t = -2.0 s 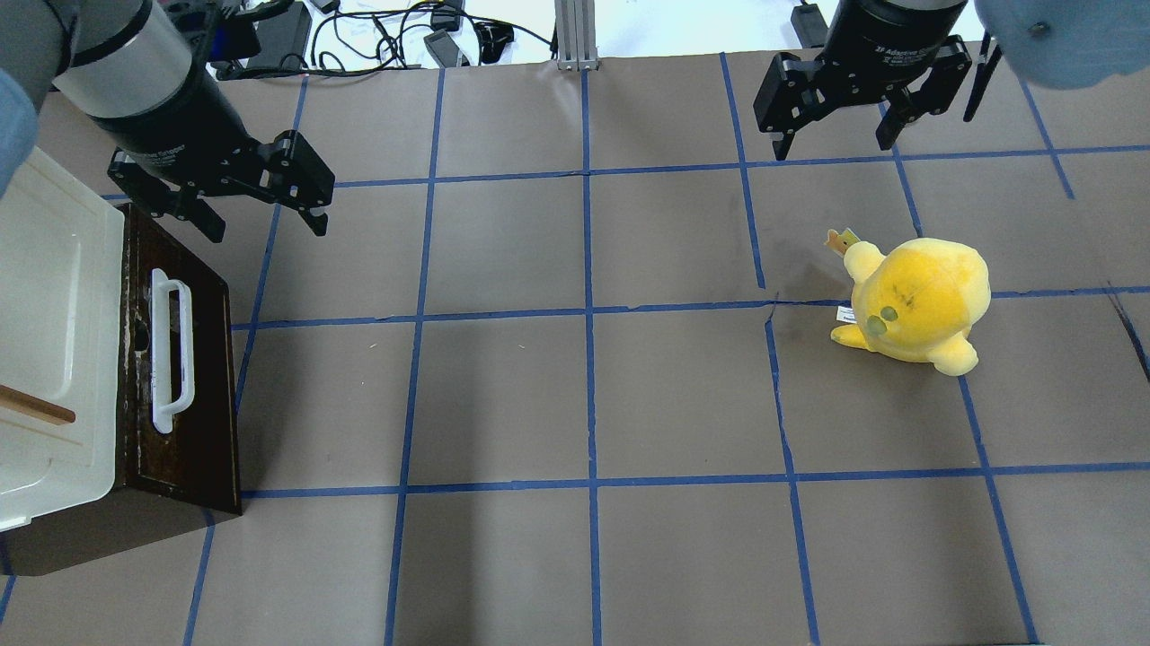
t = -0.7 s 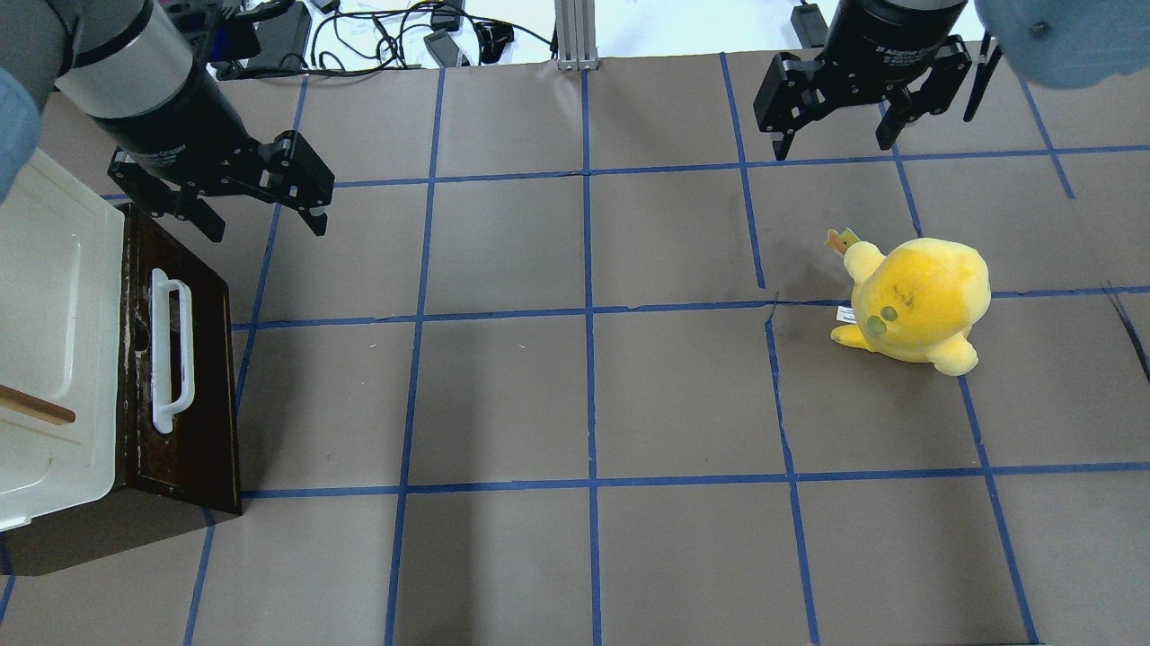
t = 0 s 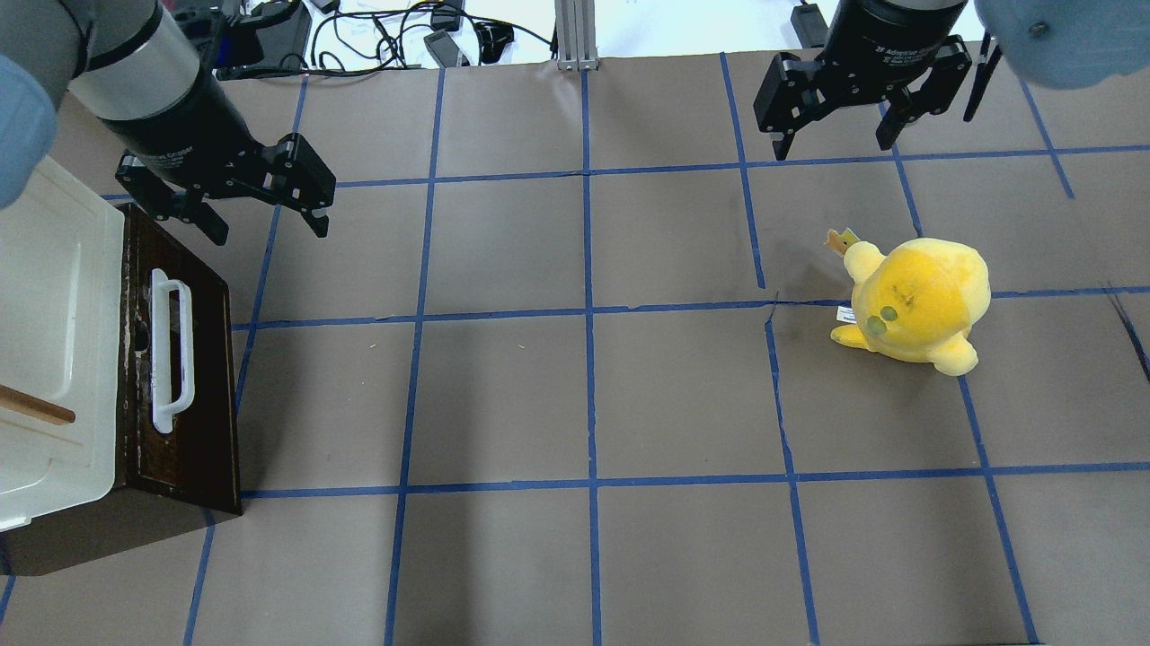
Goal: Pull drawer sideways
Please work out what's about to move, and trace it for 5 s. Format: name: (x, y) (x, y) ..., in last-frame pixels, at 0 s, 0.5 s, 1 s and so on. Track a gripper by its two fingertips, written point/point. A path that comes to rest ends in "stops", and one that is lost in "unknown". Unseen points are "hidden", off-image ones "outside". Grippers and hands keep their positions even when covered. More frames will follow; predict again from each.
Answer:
robot's left gripper: (231, 237)/(323, 230) (244, 242)/(334, 230) (256, 256)/(347, 245) (267, 256)/(353, 252) (247, 283)/(328, 286) (220, 283)/(298, 296) (189, 283)/(266, 297) (181, 299)/(250, 305) (181, 315)/(243, 319) (178, 325)/(240, 328) (175, 332)/(237, 333)

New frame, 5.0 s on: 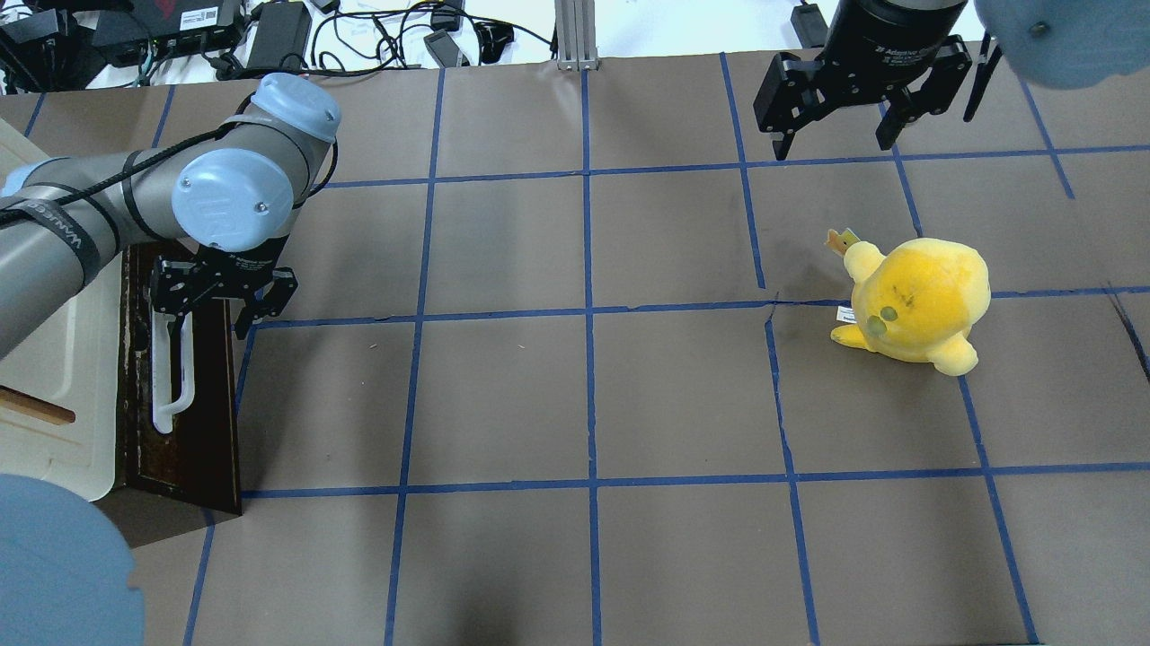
robot's left gripper: (176, 332)/(237, 333) (182, 340)/(236, 340) (181, 346)/(231, 346) (173, 344)/(232, 344) (179, 345)/(223, 345) (173, 346)/(215, 346) (162, 347)/(205, 347) (166, 345)/(208, 344) (170, 344)/(210, 344) (170, 344)/(200, 343) (178, 344)/(194, 343)

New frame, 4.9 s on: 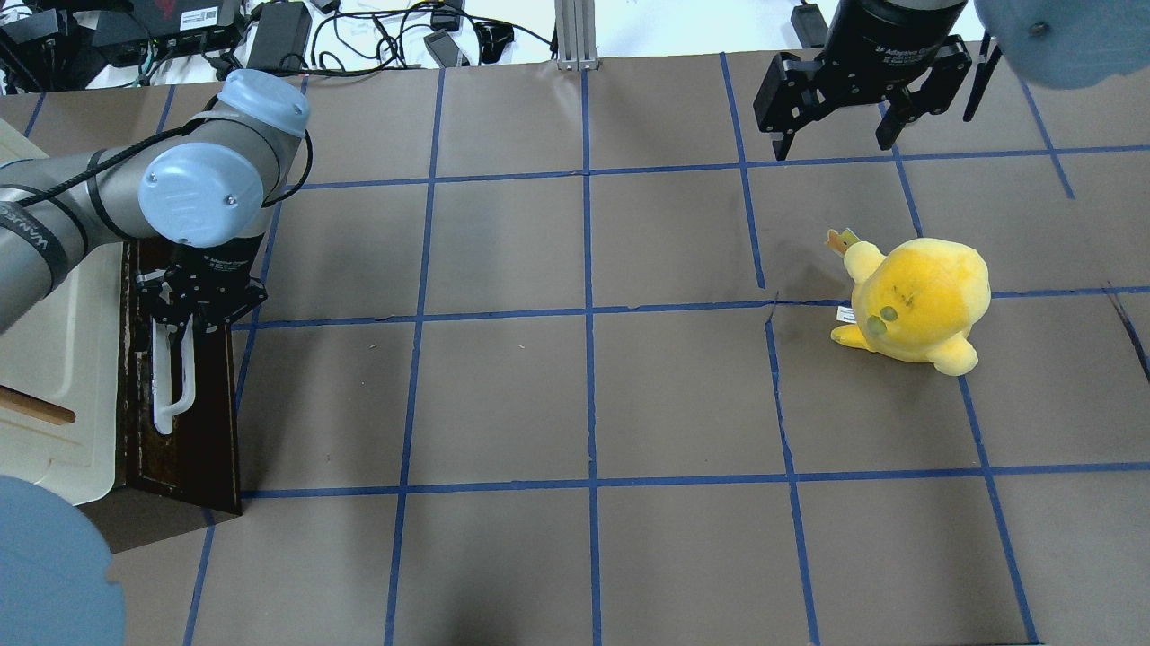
wooden drawer with white handle: (110, 366) (118, 366) (120, 366) (122, 364) (133, 363) (144, 361) (153, 358) (163, 355) (170, 353) stops
robot's left gripper: (177, 343)/(193, 343) (187, 345)/(202, 345) (192, 343)/(206, 343) (190, 338)/(204, 338) (204, 335)/(218, 335) (214, 331)/(228, 331) (225, 327)/(239, 327) (237, 323)/(251, 323) (245, 321)/(259, 321) (248, 316)/(262, 316) (254, 315)/(267, 315)

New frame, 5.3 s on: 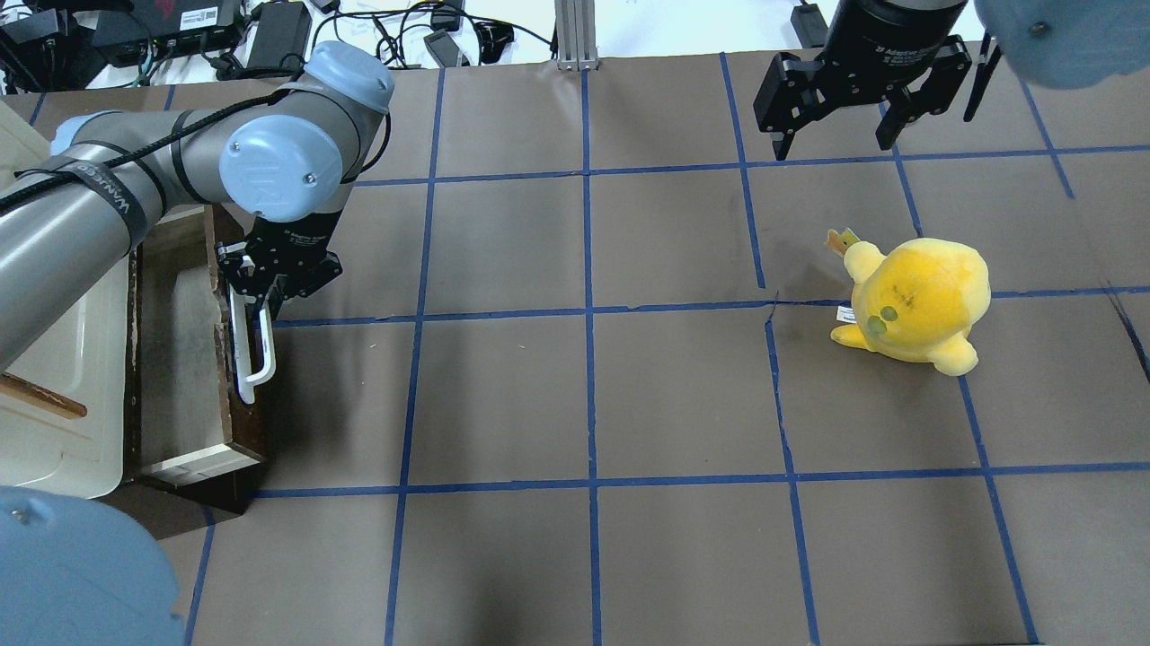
wooden drawer with white handle: (180, 350) (176, 350) (179, 349) (183, 349) (184, 349) (185, 351) (190, 350) (196, 349) (202, 349) stops
robot's left gripper: (255, 314)/(269, 314) (251, 312)/(265, 313) (255, 312)/(268, 312) (261, 307)/(274, 307) (260, 311)/(274, 312) (260, 317)/(273, 317) (267, 313)/(280, 314) (280, 312)/(293, 312) (286, 310)/(299, 310) (272, 304)/(320, 304) (299, 279)/(379, 266)

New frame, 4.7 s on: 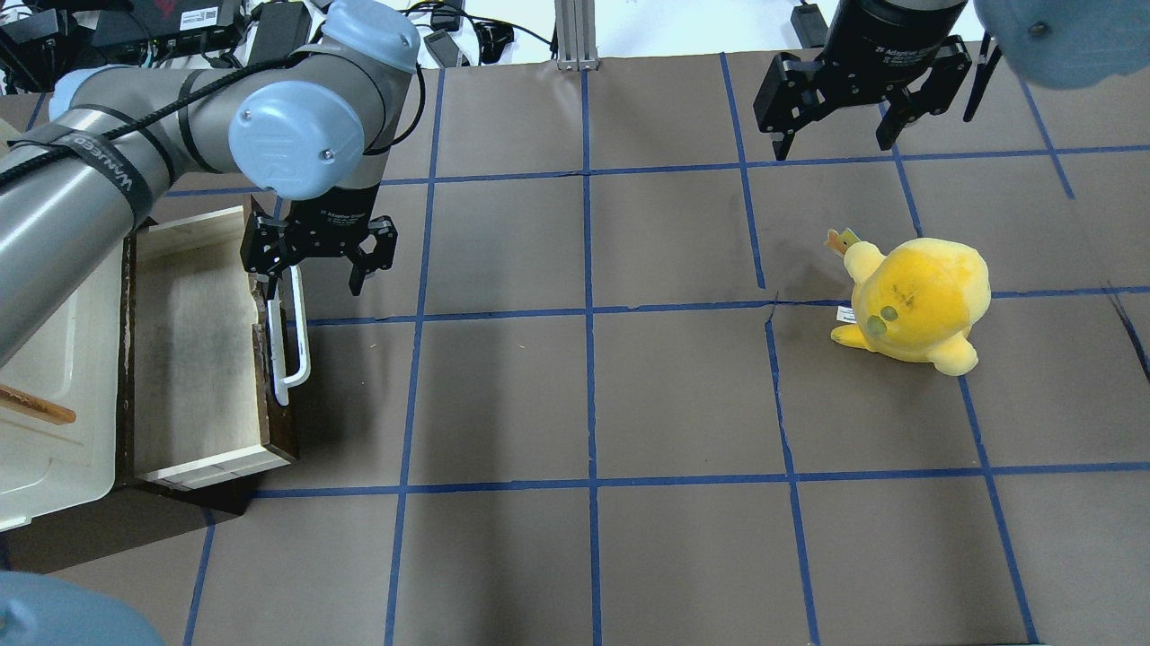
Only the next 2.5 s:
robot's left gripper: (277, 296)/(345, 293) (312, 249)/(395, 234) (297, 211)/(389, 204) (277, 208)/(372, 202) (239, 224)/(331, 229) (236, 228)/(327, 233)

